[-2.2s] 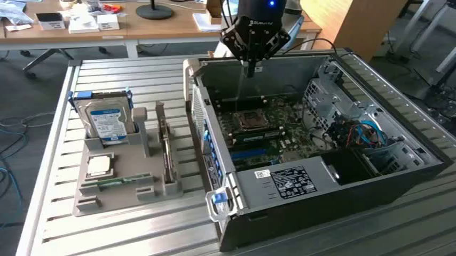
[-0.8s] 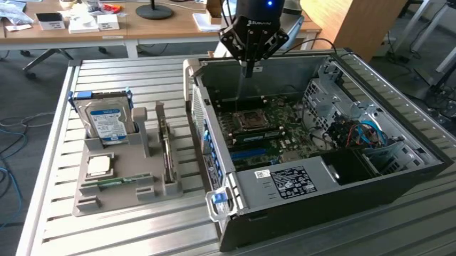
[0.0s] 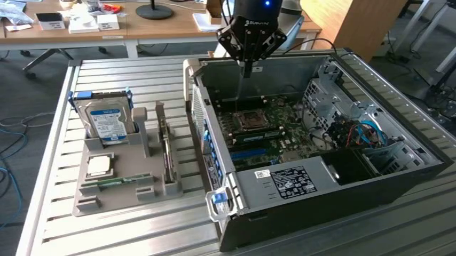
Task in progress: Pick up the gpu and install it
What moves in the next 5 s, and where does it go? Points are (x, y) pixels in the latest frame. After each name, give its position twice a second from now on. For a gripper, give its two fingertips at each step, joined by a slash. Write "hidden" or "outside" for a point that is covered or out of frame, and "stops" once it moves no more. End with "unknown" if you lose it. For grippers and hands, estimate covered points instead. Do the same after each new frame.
gripper: (245, 75)/(244, 75) (244, 75)/(244, 75) (243, 75)/(243, 75) (243, 75)/(242, 75) (241, 75)/(241, 75) (240, 75)/(240, 75) (239, 76)/(238, 76) (237, 76)/(237, 76) (236, 76)/(236, 76) stops

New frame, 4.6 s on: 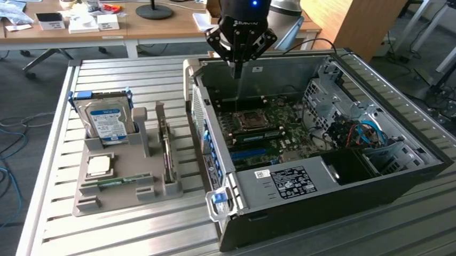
gripper: (235, 76)/(235, 76) (233, 76)/(233, 76) (230, 77)/(229, 77) (226, 77)/(226, 77) (222, 77)/(222, 77) (219, 78)/(219, 78) (216, 78)/(216, 78) (214, 78)/(213, 78) (211, 78)/(210, 78) (208, 79)/(207, 79) (205, 79)/(205, 79)

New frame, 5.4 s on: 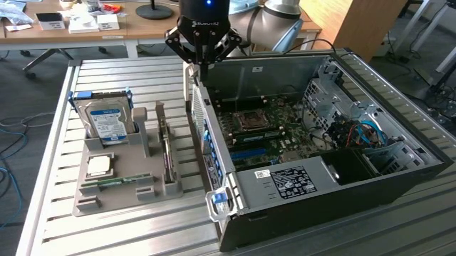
gripper: (202, 79)/(202, 79) (197, 80)/(196, 80) (190, 81)/(189, 81) (183, 81)/(183, 81) (177, 82)/(176, 82) (170, 83)/(170, 83) (164, 83)/(164, 83) (160, 84)/(159, 84) (160, 84)/(159, 84) (160, 87)/(159, 87) (160, 92)/(160, 92)

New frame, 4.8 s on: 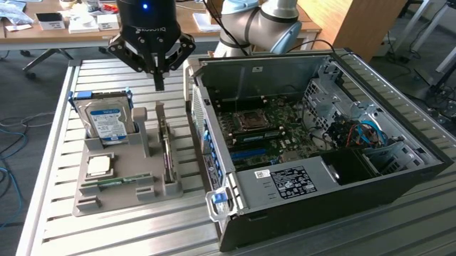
gripper: (160, 90)/(159, 90) (160, 94)/(160, 94) (160, 95)/(160, 95) (160, 95)/(160, 95) (160, 95)/(160, 95) (161, 96)/(160, 96) (161, 99)/(161, 99) (161, 100)/(161, 100) (160, 102)/(159, 102) stops

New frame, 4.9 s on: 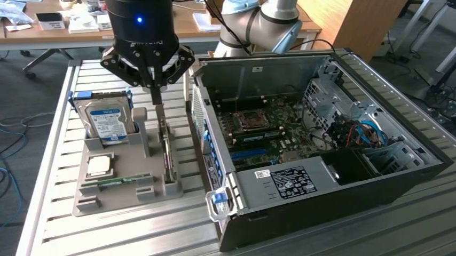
gripper: (157, 103)/(157, 103) (157, 103)/(156, 103) (157, 103)/(156, 103) (157, 103)/(156, 103) (158, 103)/(155, 103) (164, 103)/(148, 104) (169, 101)/(143, 103) (169, 101)/(143, 104) (170, 105)/(143, 107) (170, 109)/(144, 111) (170, 112)/(145, 114)

